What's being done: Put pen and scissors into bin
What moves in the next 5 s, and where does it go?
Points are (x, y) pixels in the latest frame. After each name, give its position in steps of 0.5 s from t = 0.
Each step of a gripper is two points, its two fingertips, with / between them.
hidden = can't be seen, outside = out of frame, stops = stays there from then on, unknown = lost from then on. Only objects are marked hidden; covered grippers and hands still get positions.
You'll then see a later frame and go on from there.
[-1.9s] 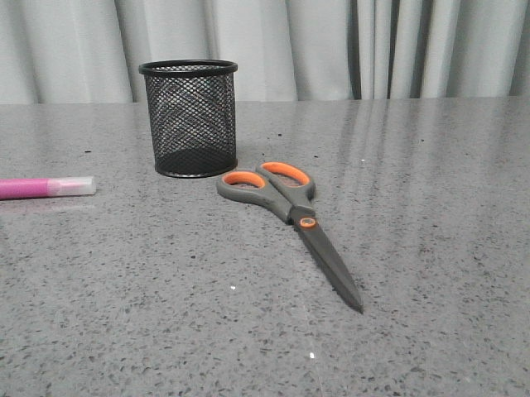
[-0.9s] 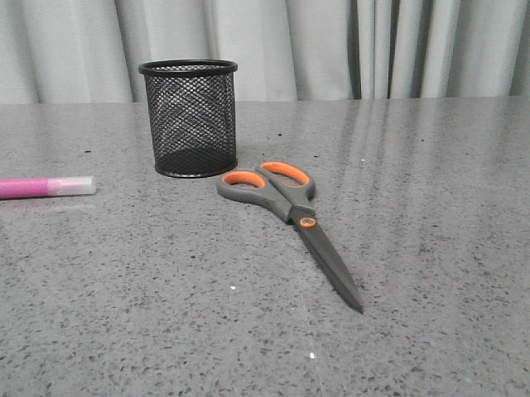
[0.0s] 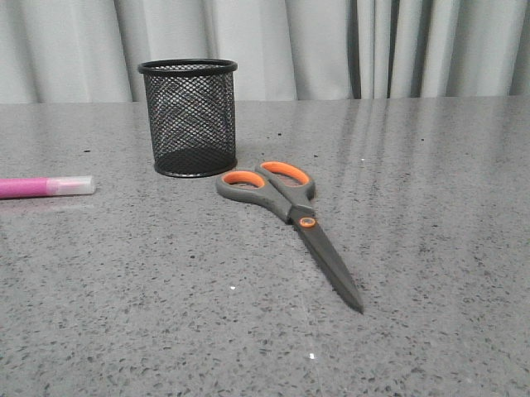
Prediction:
pink pen with translucent cap: (35, 188) (35, 188) (35, 188) (35, 188) (35, 188) (35, 188) (42, 193) hidden hidden (190, 34) (187, 75)
robot's left gripper: outside outside outside (37, 153)/(24, 183) (64, 203)/(49, 227) (79, 209)/(67, 231) (97, 231)/(94, 238) (73, 64)/(77, 64) outside outside outside

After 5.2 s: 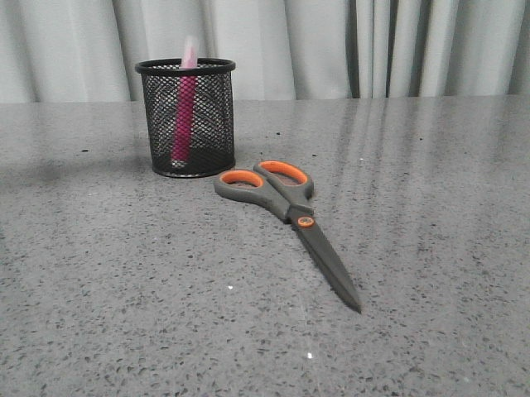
gray and orange scissors: (293, 214) (293, 214) (293, 214) (293, 214) (293, 214) (290, 210) (294, 174) (281, 38) (179, 7) (162, 22) (167, 49)
robot's right gripper: outside outside (250, 148)/(301, 143) (247, 170)/(301, 159) (256, 206)/(311, 193) (245, 210)/(297, 200) (268, 205)/(295, 199) outside outside outside (152, 48)/(172, 47)

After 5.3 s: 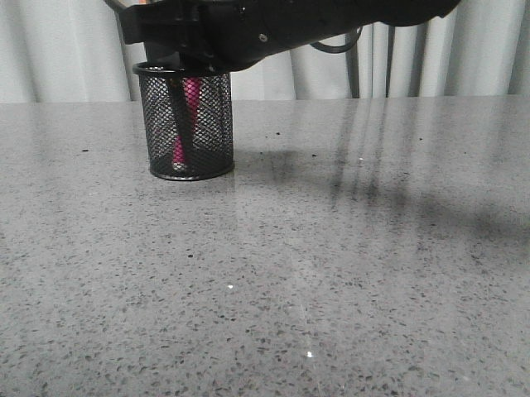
robot's right gripper: (152, 47)/(173, 46) outside outside stops

